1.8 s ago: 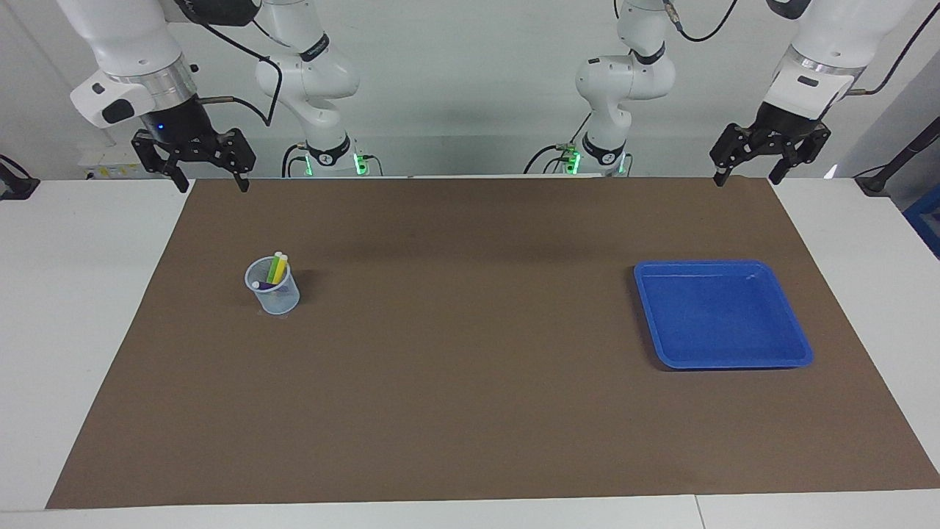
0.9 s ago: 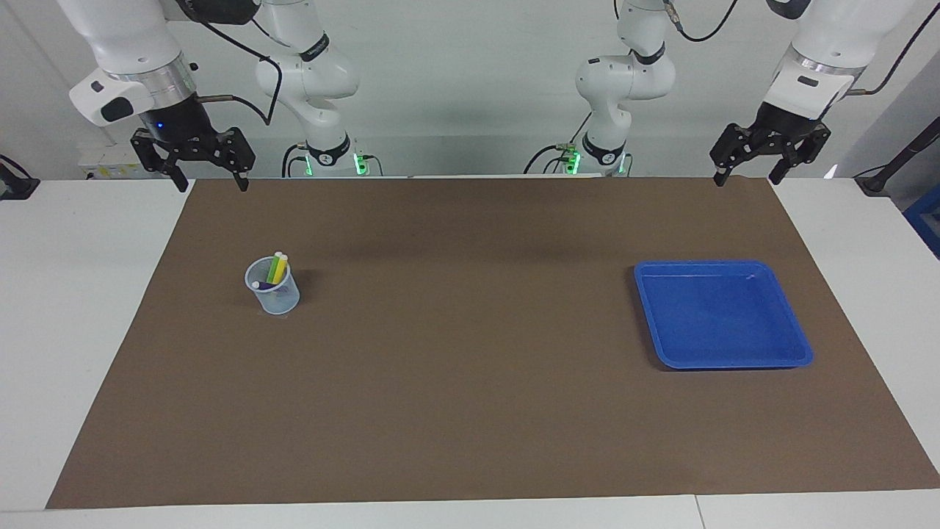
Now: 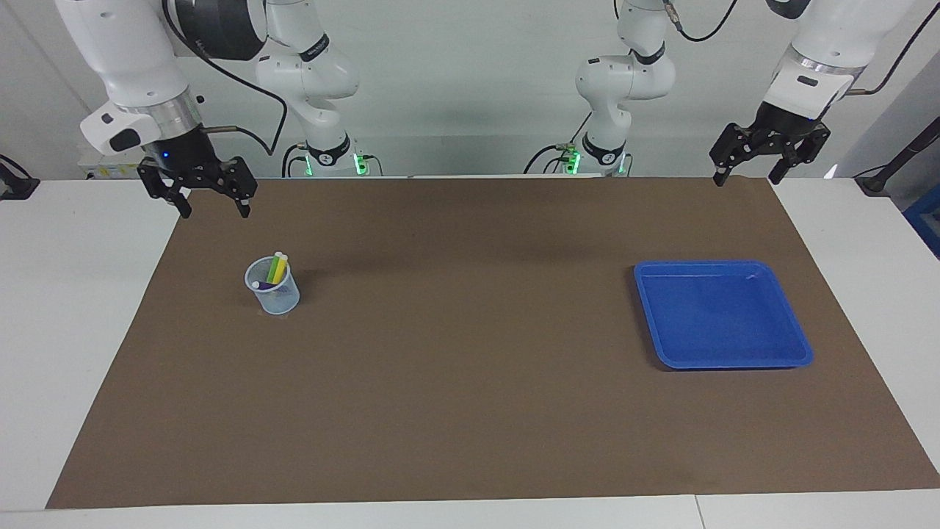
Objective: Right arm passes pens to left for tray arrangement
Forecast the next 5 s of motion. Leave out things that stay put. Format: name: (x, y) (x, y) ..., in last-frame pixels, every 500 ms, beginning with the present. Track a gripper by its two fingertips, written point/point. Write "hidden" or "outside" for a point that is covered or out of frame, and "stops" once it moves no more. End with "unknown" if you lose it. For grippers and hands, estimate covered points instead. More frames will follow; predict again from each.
purple pen: (270, 289) (270, 289) (270, 289) (270, 289) (270, 289) (270, 289) (264, 282) (249, 254) (324, 225) (421, 224) (479, 218)
robot's left gripper: (721, 181)/(773, 179) (721, 181)/(773, 179) (721, 181)/(773, 179) (721, 181)/(773, 179) (721, 181)/(773, 179) (720, 181)/(772, 179) (714, 177)/(765, 175) (703, 172)/(752, 170) (662, 168)/(692, 157) (639, 173)/(643, 145) (608, 193)/(598, 160)
robot's right gripper: (190, 214)/(245, 214) (211, 258)/(254, 260) (240, 280)/(267, 283) (250, 281)/(271, 284) (254, 286)/(275, 288) (259, 287)/(267, 288) (254, 288)/(262, 289) (220, 250)/(229, 250) (295, 220)/(304, 220) (404, 219)/(412, 219) (460, 206)/(466, 206)

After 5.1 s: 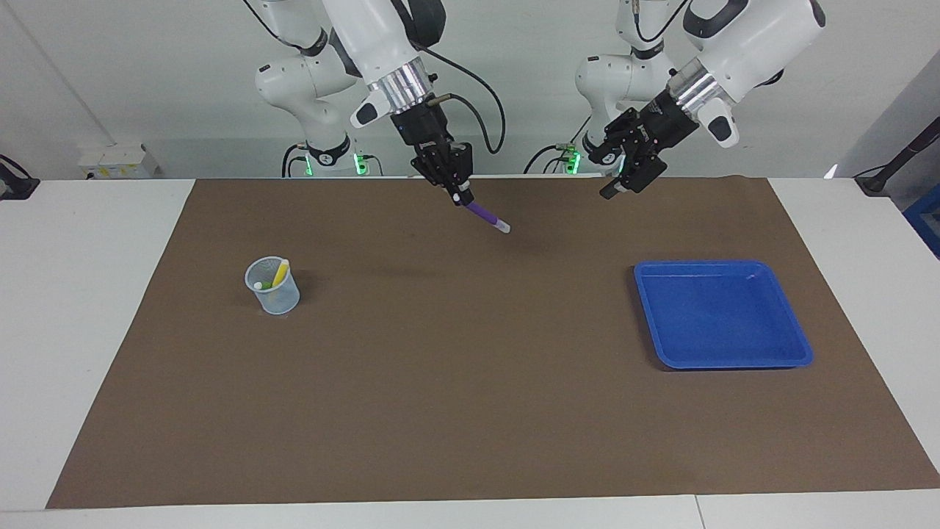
purple pen: (486, 216) (509, 202) (514, 200) (514, 201) (514, 200) (514, 200) (514, 200) (514, 196) (518, 195) (536, 194) (593, 193)
robot's left gripper: (604, 194)/(592, 162) (578, 204)/(560, 173) (552, 209)/(530, 180) (536, 214)/(515, 185) (523, 211)/(501, 184) (511, 210)/(496, 191) (508, 209)/(497, 195) (505, 205)/(501, 200) (503, 204)/(499, 198) (526, 203)/(525, 198) (585, 194)/(589, 192)
robot's right gripper: (465, 203)/(472, 203) (486, 190)/(493, 190) (492, 189)/(498, 188) (491, 190)/(497, 189) (493, 189)/(499, 188) (493, 189)/(499, 188) (493, 189)/(499, 188) (493, 190)/(499, 188) (484, 185)/(506, 181) (425, 207)/(462, 203) (326, 237)/(368, 233)

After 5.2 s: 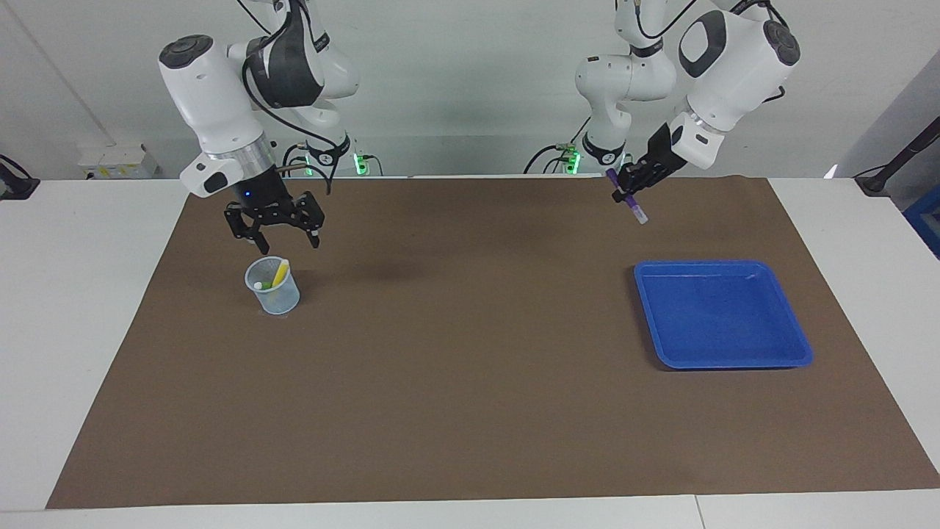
purple pen: (627, 195) (675, 225) (690, 269) (695, 300) (692, 319) (688, 324) stops
green pen: (272, 288) (272, 288) (272, 288) (272, 288) (271, 286) (272, 270) (282, 234) (380, 223) (463, 234) (512, 231) (536, 223)
robot's left gripper: (611, 198)/(617, 197) (663, 221)/(671, 221) (681, 270)/(688, 270) (685, 305)/(693, 304) (685, 323)/(693, 322) (681, 326)/(691, 325) (669, 323)/(705, 318) (677, 300)/(712, 294) (662, 274)/(682, 252) (639, 249)/(635, 215) (586, 253)/(571, 216)
robot's right gripper: (275, 251)/(322, 245) (248, 276)/(285, 270) (240, 289)/(270, 284) (246, 291)/(269, 287) (252, 290)/(265, 288) (241, 278)/(250, 277) (242, 233)/(252, 231) (351, 219)/(360, 218) (443, 229)/(450, 229) (491, 227)/(498, 225) (520, 216)/(527, 214)

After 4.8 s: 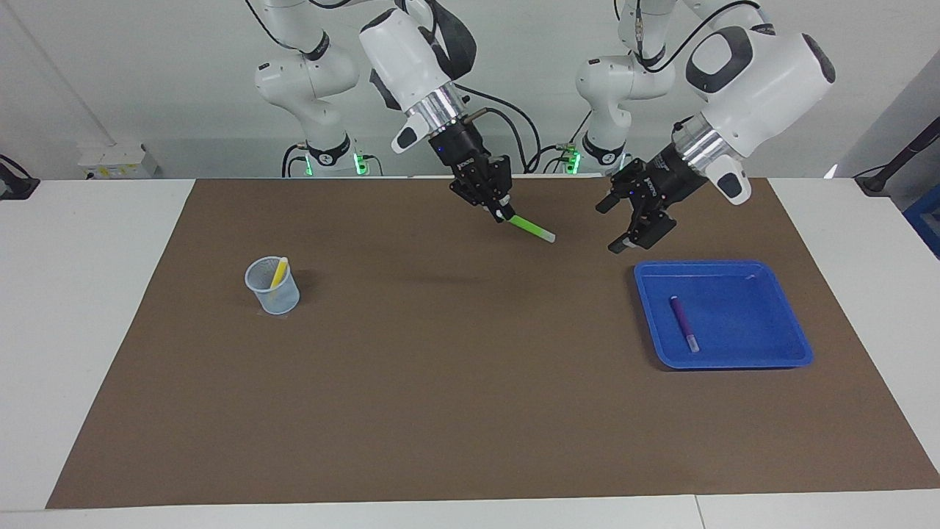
green pen: (527, 226) (545, 219) (542, 221) (536, 228) (533, 231) (533, 230) (532, 228) (532, 228) (534, 227) (568, 221) (635, 225)
robot's left gripper: (614, 249)/(601, 212) (569, 252)/(553, 215) (565, 243)/(549, 207) (548, 239)/(534, 206) (549, 243)/(532, 212) (540, 242)/(524, 215) (532, 236)/(528, 229) (531, 235)/(527, 229) (530, 235)/(528, 229) (565, 227)/(567, 223) (626, 224)/(632, 222)
robot's right gripper: (506, 221)/(512, 219) (525, 215)/(531, 212) (523, 217)/(529, 215) (514, 224)/(520, 222) (512, 225)/(518, 223) (513, 225)/(519, 223) (512, 225)/(519, 223) (509, 227)/(519, 224) (466, 239)/(501, 234) (370, 266)/(410, 260) (300, 272)/(341, 263)

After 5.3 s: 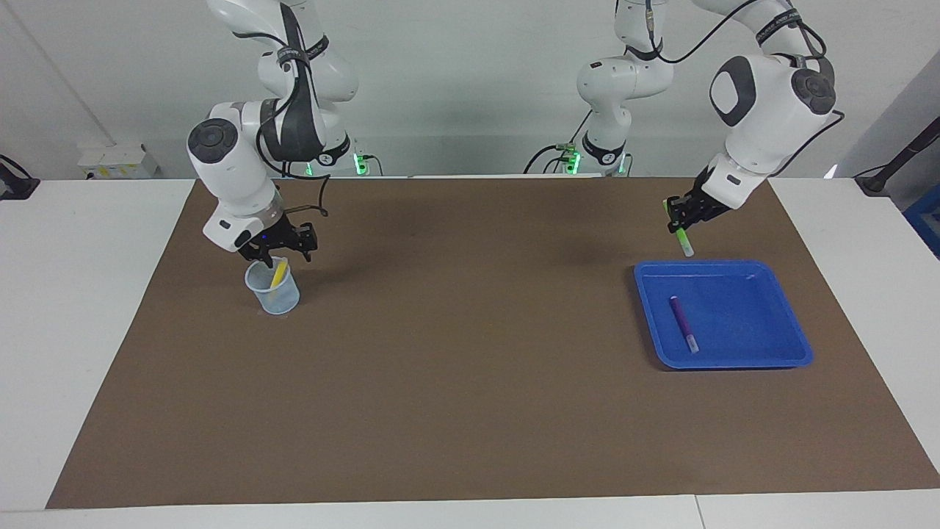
green pen: (679, 228) (707, 260) (716, 289) (719, 312) stops
yellow pen: (276, 282) (276, 282) (276, 282) (276, 282) (276, 282) (277, 282) (274, 278) (276, 262) (316, 235) (395, 212) (464, 195)
robot's left gripper: (670, 229)/(677, 229) (704, 262)/(711, 261) (710, 295)/(718, 295) (715, 314)/(722, 314) (711, 319)/(719, 319) (702, 317)/(737, 313) (711, 294)/(748, 289) (663, 261)/(693, 245) (635, 230)/(650, 208) (614, 215)/(620, 191) (565, 203)/(571, 183)
robot's right gripper: (275, 266)/(310, 260) (268, 248)/(293, 252) (265, 255)/(286, 266) (272, 260)/(287, 271) (274, 260)/(289, 271) (281, 264)/(287, 268) (279, 264)/(285, 266) (259, 241)/(266, 243) (318, 210)/(327, 210) (404, 183)/(412, 181) (454, 173)/(461, 170)

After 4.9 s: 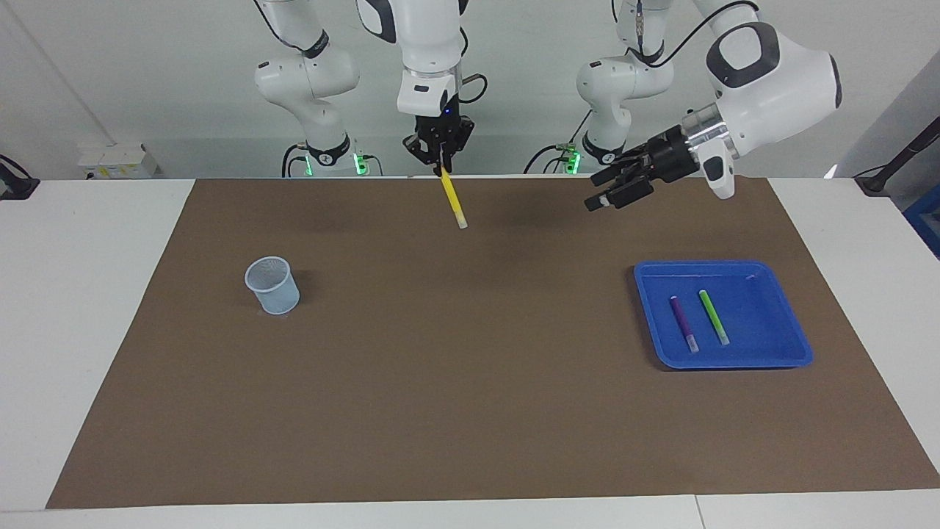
yellow pen: (452, 195) (490, 193) (500, 195) (504, 195) (504, 195) (502, 196) (499, 197) (496, 195) (513, 200) (582, 207) (669, 219)
robot's left gripper: (583, 205)/(588, 182) (529, 199)/(537, 182) (507, 196)/(514, 180) (499, 197)/(504, 183) (496, 198)/(500, 189) (495, 197)/(496, 194) (492, 197)/(494, 194) (490, 196)/(491, 193) (510, 202)/(513, 200) (586, 207)/(592, 207) (670, 218)/(678, 219)
robot's right gripper: (445, 174)/(452, 171) (475, 173)/(482, 169) (483, 176)/(489, 172) (486, 176)/(493, 172) (486, 176)/(493, 172) (486, 176)/(493, 172) (484, 177)/(492, 173) (465, 184)/(503, 165) (385, 194)/(435, 178) (297, 208)/(350, 200) (255, 226)/(306, 223)

